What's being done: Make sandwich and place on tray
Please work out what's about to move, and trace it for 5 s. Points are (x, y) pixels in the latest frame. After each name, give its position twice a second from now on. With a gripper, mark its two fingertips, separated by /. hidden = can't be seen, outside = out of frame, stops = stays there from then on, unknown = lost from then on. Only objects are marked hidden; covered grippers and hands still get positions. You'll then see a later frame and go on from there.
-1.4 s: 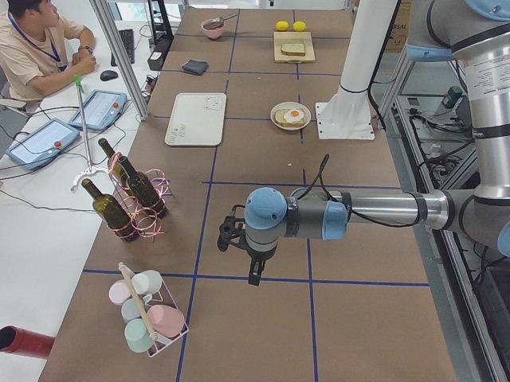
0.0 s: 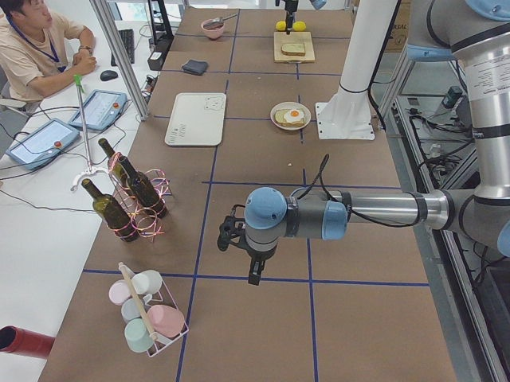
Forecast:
plain bread slice: (293, 49) (293, 49) (293, 49) (293, 49) (293, 49) (292, 50) (291, 62) (291, 84) (290, 107) (291, 110) (291, 112)
left gripper: (253, 284)/(255, 279) (252, 283)/(254, 277) (252, 283)/(254, 277) (252, 283)/(254, 277) (253, 283)/(254, 278) (253, 284)/(255, 279) (253, 285)/(255, 279) (252, 284)/(254, 279) (251, 284)/(253, 279) (245, 279)/(247, 274) (238, 275)/(241, 269)
right gripper: (288, 34)/(288, 30) (292, 41)/(292, 37) (293, 43)/(293, 39) (293, 44)/(293, 41) (293, 45)/(293, 42) (292, 45)/(292, 42) (291, 56)/(291, 53) (290, 78)/(290, 75) (289, 100)/(289, 97) (275, 89)/(276, 85) (261, 77)/(262, 74)

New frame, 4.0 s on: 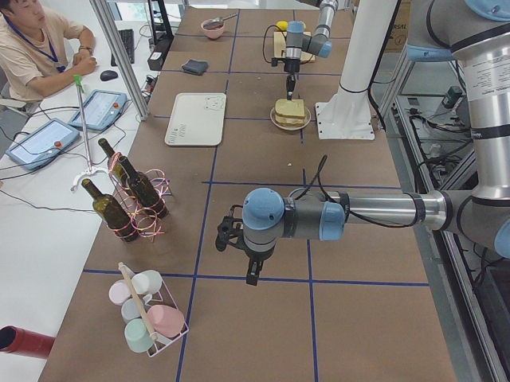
left gripper: (251, 284)/(253, 279) (245, 279)/(247, 274) (238, 275)/(240, 269) (221, 261)/(221, 255) (214, 231)/(213, 225) (239, 189)/(238, 185) (263, 148)/(264, 144) (275, 140)/(276, 136) (286, 135)/(286, 130) (292, 131)/(292, 127) (291, 128)/(291, 125)
right gripper: (289, 100)/(289, 97) (275, 89)/(275, 85) (261, 77)/(262, 73) (251, 58)/(252, 54) (247, 43)/(248, 39) outside outside outside outside outside outside

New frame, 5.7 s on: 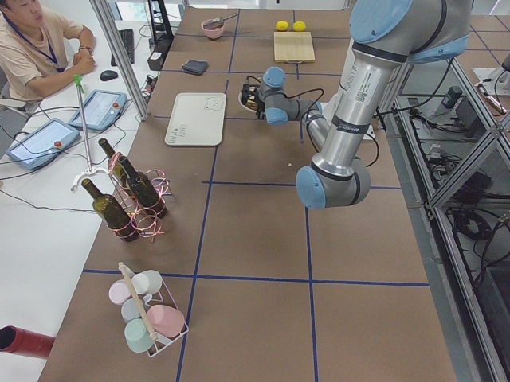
plain bread slice: (260, 97) (229, 102) (200, 108) stops
white plate with bread and fried egg: (258, 99) (228, 105) (201, 110) stops
left gripper: (260, 115)/(260, 112) (228, 120)/(228, 117) (197, 124)/(198, 121) (188, 125)/(190, 122) (192, 136)/(191, 132) (200, 152)/(196, 147) (206, 218)/(206, 212) (223, 256)/(225, 250) (247, 279)/(249, 273) (254, 288)/(256, 283) (253, 288)/(255, 283)

